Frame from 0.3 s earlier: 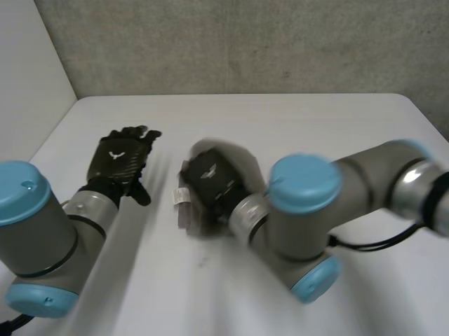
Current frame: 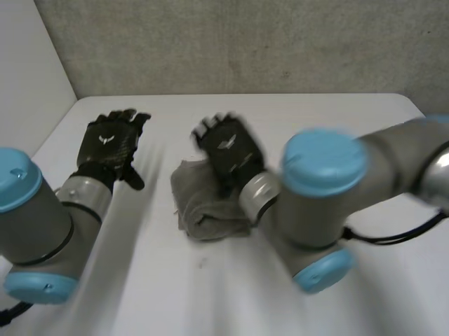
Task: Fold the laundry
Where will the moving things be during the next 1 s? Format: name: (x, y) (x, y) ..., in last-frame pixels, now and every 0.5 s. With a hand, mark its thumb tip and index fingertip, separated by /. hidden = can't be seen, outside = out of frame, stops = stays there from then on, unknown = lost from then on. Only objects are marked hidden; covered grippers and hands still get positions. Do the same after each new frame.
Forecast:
left robot hand: (140, 187)/(149, 116) (201, 216)/(208, 160) (184, 145)/(189, 68)
right robot hand: (223, 195)/(194, 133) (246, 214)/(225, 165) (280, 125)/(269, 55)

